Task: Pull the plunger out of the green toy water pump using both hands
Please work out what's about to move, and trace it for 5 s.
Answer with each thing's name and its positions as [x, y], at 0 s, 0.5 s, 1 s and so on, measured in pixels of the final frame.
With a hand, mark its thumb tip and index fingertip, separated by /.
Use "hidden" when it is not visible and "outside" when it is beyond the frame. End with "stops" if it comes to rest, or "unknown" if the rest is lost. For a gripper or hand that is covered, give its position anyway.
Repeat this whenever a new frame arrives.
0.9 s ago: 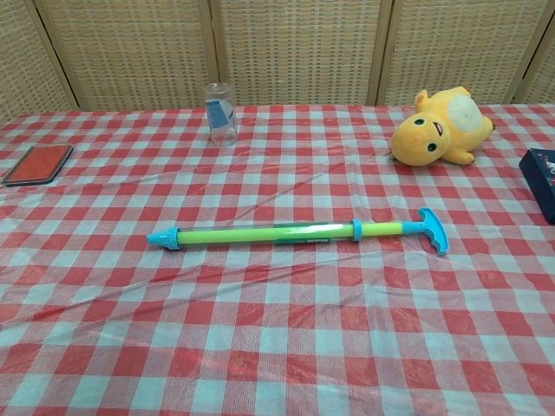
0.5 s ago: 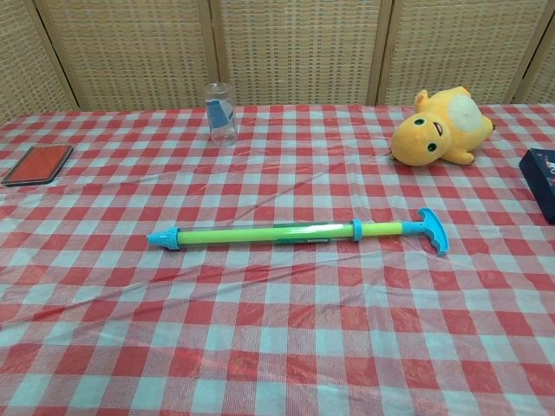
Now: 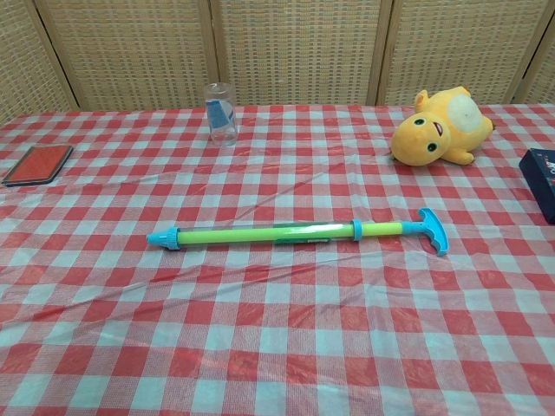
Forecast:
green and blue toy water pump: [297, 232] [297, 232] [297, 232] [297, 232] [297, 232] [304, 234] [310, 240] [316, 219] [321, 172] [323, 156] [326, 149]
left robot hand: outside outside outside outside outside outside outside outside outside [42, 155]/[62, 112] [128, 156]/[144, 120]
right robot hand: outside [553, 175]/[548, 136] [508, 210]/[496, 175] [436, 242]/[425, 214] [407, 235]/[399, 218] [404, 242]/[400, 226] [410, 241]/[406, 226] [413, 202]/[408, 188] [412, 158]/[408, 144] [414, 144]/[411, 130] [418, 138]/[417, 124]

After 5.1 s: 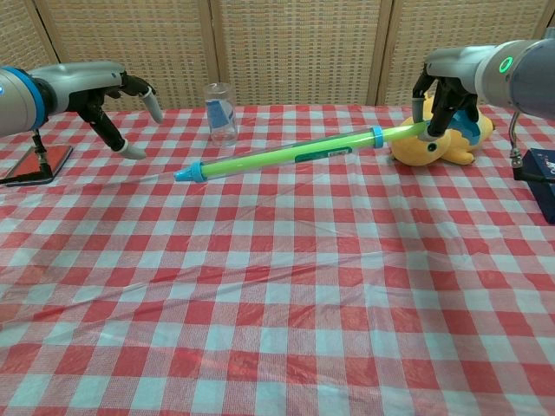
green and blue toy water pump: [327, 147] [322, 142] [321, 143] [327, 144] [330, 144] [332, 140] [330, 136] [319, 135] [332, 164] [351, 202] [351, 202]
left robot hand: [145, 156]/[160, 121] [183, 159]/[192, 130] [194, 164]/[200, 139] [204, 176]/[208, 152] [204, 173]/[206, 155] [189, 171]/[190, 153] [147, 170]/[149, 153] [110, 173]/[112, 154] [102, 179]/[113, 142] [55, 172]/[80, 107] [0, 157]/[23, 88]
right robot hand: [419, 137]/[418, 123] [417, 134]/[417, 120] [416, 135]/[416, 121] [422, 136]/[421, 122] [430, 136]/[429, 121] [447, 130]/[448, 115] [488, 122]/[489, 106] [524, 117]/[525, 102] [538, 127]/[532, 96] [553, 125]/[535, 69] [553, 108]/[530, 50]

